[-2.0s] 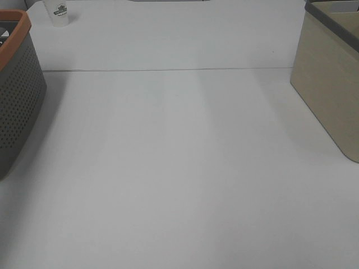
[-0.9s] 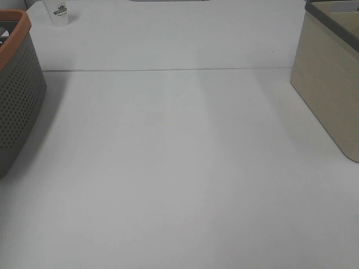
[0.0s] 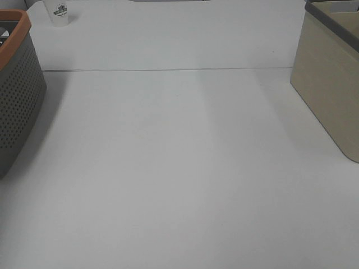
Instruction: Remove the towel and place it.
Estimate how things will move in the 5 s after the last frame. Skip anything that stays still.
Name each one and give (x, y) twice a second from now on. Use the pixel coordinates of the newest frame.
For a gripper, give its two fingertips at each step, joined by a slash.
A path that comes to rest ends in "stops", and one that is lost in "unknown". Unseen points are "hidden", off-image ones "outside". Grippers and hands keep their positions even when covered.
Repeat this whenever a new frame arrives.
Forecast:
dark grey towel: hidden hidden hidden hidden hidden hidden (2, 18) (7, 14) (40, 13) (62, 24) (86, 43)

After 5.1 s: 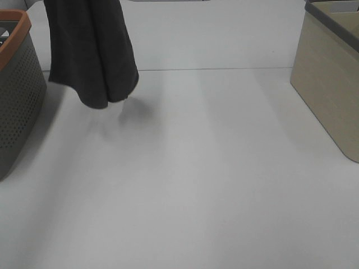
dark grey towel: (90, 46) (87, 96) (92, 102) (90, 97) (98, 86) (115, 79) (116, 76) (112, 74) stops
left gripper: outside outside (59, 4)/(59, 1) (58, 20)/(58, 16) outside outside outside outside outside outside outside
right gripper: outside outside (276, 138)/(302, 101) (227, 113)/(247, 84) (194, 95)/(214, 70) (153, 90)/(173, 64) (141, 89)/(160, 64) (135, 90)/(154, 65) (131, 97)/(148, 72) (128, 112)/(145, 88) (125, 128)/(141, 104)

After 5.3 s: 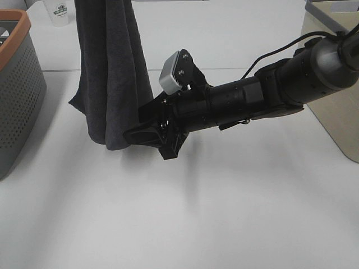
dark grey towel: (111, 73) (112, 73) (112, 72) (110, 70) (110, 71) (110, 75) (120, 77) (185, 66) (185, 56) (179, 41) (172, 25)
right gripper: (124, 136)/(139, 113) (120, 146)/(131, 123) (117, 146)/(124, 126) (105, 121)/(113, 114) (113, 124)/(119, 119) (148, 124)/(152, 119) (191, 94)/(194, 89) (254, 33)/(256, 29) (257, 16)/(259, 12) (255, 7)/(257, 3) outside

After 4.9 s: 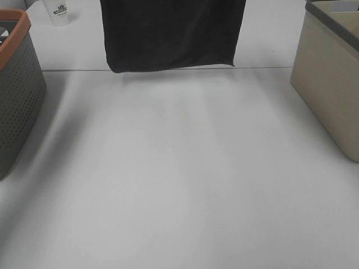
dark grey towel: (171, 22) (181, 52) (174, 89) (176, 105) (180, 119) (183, 132) stops
left gripper: outside (121, 22)/(121, 18) (108, 67)/(108, 63) (113, 95)/(114, 91) (121, 120)/(123, 115) (129, 146)/(132, 139) (129, 97)/(132, 90) (86, 20)/(90, 14) outside outside outside
right gripper: outside (239, 35)/(240, 31) (238, 96)/(238, 91) (242, 123)/(241, 117) (246, 144)/(244, 137) (250, 166)/(248, 157) (261, 125)/(248, 107) (253, 39)/(248, 13) outside outside outside

